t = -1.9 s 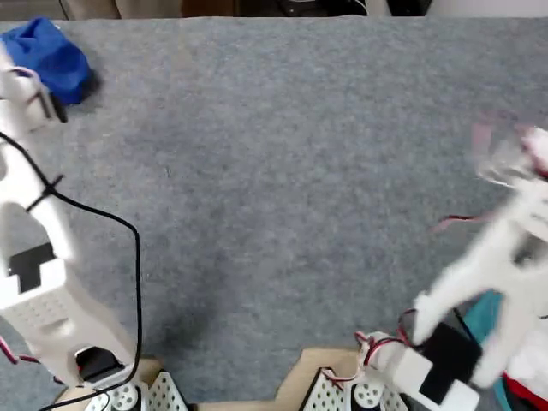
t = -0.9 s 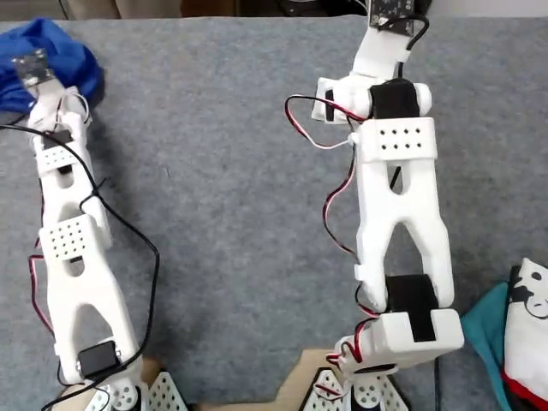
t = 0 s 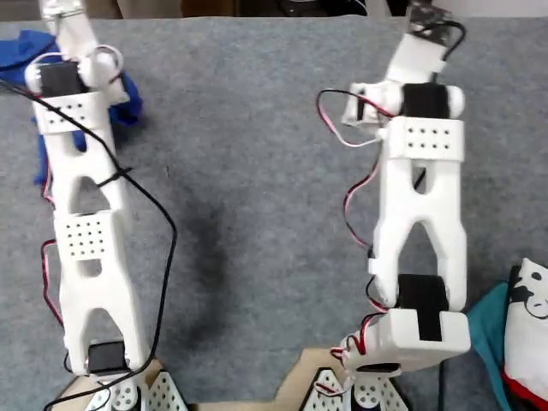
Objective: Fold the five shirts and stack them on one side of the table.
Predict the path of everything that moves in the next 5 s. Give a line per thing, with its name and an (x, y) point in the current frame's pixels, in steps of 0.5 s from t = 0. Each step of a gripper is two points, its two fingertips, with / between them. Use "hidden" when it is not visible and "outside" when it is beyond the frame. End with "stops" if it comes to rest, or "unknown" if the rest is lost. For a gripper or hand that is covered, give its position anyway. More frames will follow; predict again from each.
blue T-shirt: (70, 92) (110, 110) (150, 129) (190, 148) (230, 167) (230, 167) (230, 166) (230, 166) (229, 166) (227, 168) (226, 170)
left gripper: (106, 84)/(98, 85) (178, 106)/(170, 106) (148, 104)/(131, 107) (119, 103)/(92, 108) (89, 101)/(53, 110) (62, 170)/(27, 180) (66, 174)/(33, 185) (70, 178)/(39, 190) (68, 182)/(41, 193) (61, 186)/(41, 195) (55, 190)/(41, 197)
right gripper: (370, 122)/(402, 125) (411, 151)/(442, 159) (378, 156)/(409, 158) (346, 161)/(377, 157) (313, 166)/(344, 156) (200, 188)/(224, 170) (190, 186)/(214, 167) (179, 184)/(203, 165) (182, 175)/(205, 157) (194, 160)/(214, 145) (205, 146)/(224, 134)

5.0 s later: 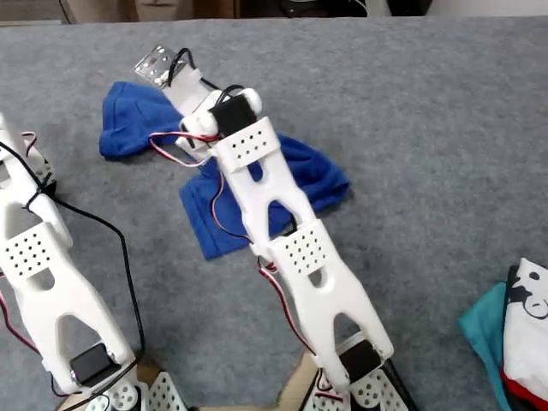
blue T-shirt: (226, 170) (227, 177) (227, 177) (227, 177) (227, 177) (227, 177) (226, 177) (222, 168) (225, 138) (252, 161) (294, 222)
left gripper: (55, 190)/(41, 197) (65, 199)/(36, 205) (110, 188)/(72, 185) (99, 159)/(60, 168) (122, 147)/(96, 163) (125, 152)/(102, 163) (114, 155)/(104, 160) (96, 131)/(89, 135) (68, 81)/(60, 80) (66, 105)/(58, 103) (82, 183)/(74, 182)
right gripper: (205, 146)/(224, 134) (221, 134)/(230, 128) (231, 128)/(239, 124) (236, 127)/(244, 122) (236, 127)/(244, 122) (236, 127)/(244, 122) (234, 125)/(241, 121) (232, 81)/(240, 78) (330, 27)/(343, 23) (421, 31)/(436, 29) (490, 75)/(505, 74)

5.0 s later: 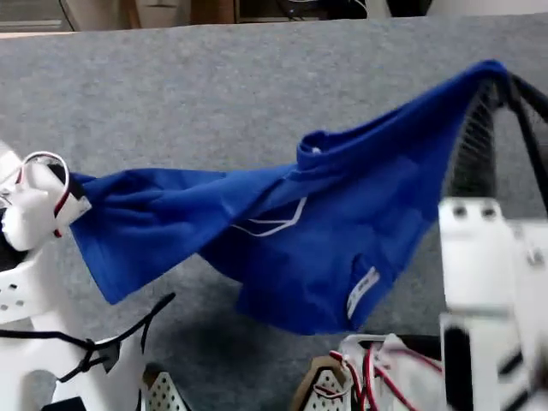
blue T-shirt: (294, 222) (280, 227) (271, 230) stops
left gripper: (82, 183)/(74, 182) (87, 184)/(57, 187) (140, 221)/(98, 219) (221, 281)/(185, 267) (238, 296)/(207, 281) (255, 310)/(230, 295) (252, 308)/(231, 296) (252, 312)/(230, 298) (252, 320)/(228, 303) (242, 313)/(229, 302) (232, 283)/(225, 278)
right gripper: (490, 75)/(505, 74) (415, 66)/(428, 64) (364, 65)/(376, 64) (363, 76)/(373, 74) (379, 82)/(389, 81) (396, 87)/(405, 87) stops

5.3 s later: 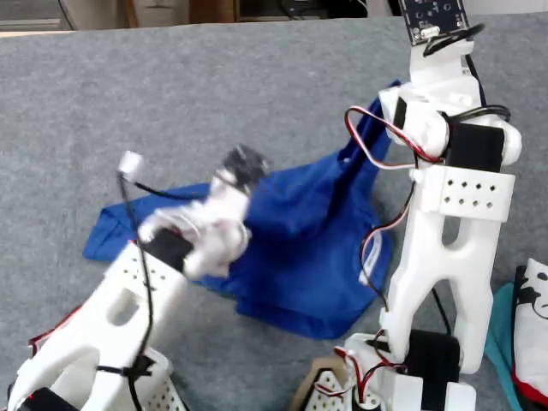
blue T-shirt: (271, 229) (279, 223) (286, 217) (289, 212) (289, 208) (268, 206) (261, 212) (259, 190) (257, 171) (256, 165) (255, 165)
left gripper: (226, 248)/(219, 244) (161, 193)/(152, 191) (96, 137)/(85, 138) (60, 127)/(49, 129) (44, 147)/(34, 150) (94, 134)/(84, 135) (129, 126)/(120, 126) (129, 87)/(121, 87) (127, 77)/(118, 77) stops
right gripper: (396, 87)/(405, 87) (443, 104)/(455, 104) (491, 120)/(504, 120) (509, 85)/(525, 85) (507, 16)/(527, 16) (382, 35)/(392, 35) (344, 73)/(353, 73) (331, 33)/(340, 33) (320, 1)/(329, 1) (315, 3)/(324, 3) (319, 8)/(327, 8)

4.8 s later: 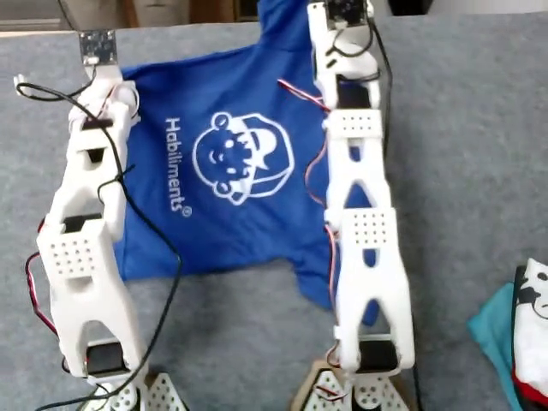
blue T-shirt: (255, 163) (255, 168) (258, 178) (262, 193) (264, 196) (264, 203) (265, 211) (267, 218) stops
left gripper: (127, 77)/(118, 77) (130, 84)/(122, 84) (141, 113)/(133, 113) (154, 159)/(147, 159) (156, 178)/(149, 178) (151, 170)/(144, 170) (156, 217)/(150, 217) (140, 241)/(134, 241) (138, 251)/(131, 251) (134, 253)/(127, 253) (132, 264)/(124, 264)
right gripper: (315, 3)/(324, 3) (324, 16)/(332, 16) (338, 39)/(346, 39) (360, 75)/(368, 75) (372, 80)/(380, 80) (363, 113)/(372, 113) (369, 176)/(377, 176) (390, 229)/(398, 231) (390, 241)/(398, 243) (399, 252)/(407, 253) (394, 267)/(402, 269)

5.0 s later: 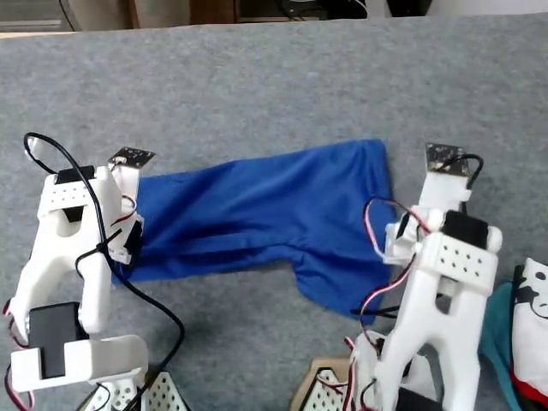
blue T-shirt: (268, 221) (268, 222) (265, 223) (264, 223) (262, 220) (259, 212) (251, 207) (244, 205) stops
left gripper: (132, 264)/(124, 264) (138, 271)/(119, 272) (135, 259)/(107, 258) (142, 210)/(114, 210) (154, 185)/(132, 185) (152, 180)/(137, 182) (137, 174)/(127, 175) (123, 167)/(114, 169) (115, 165)/(106, 167) stops
right gripper: (394, 267)/(402, 269) (388, 276)/(404, 279) (386, 279)/(411, 284) (366, 226)/(397, 228) (346, 169)/(374, 169) (334, 154)/(358, 154) (341, 149)/(359, 149) (328, 137)/(350, 137) (303, 145)/(328, 141) (297, 195)/(322, 189) (289, 218)/(313, 211)

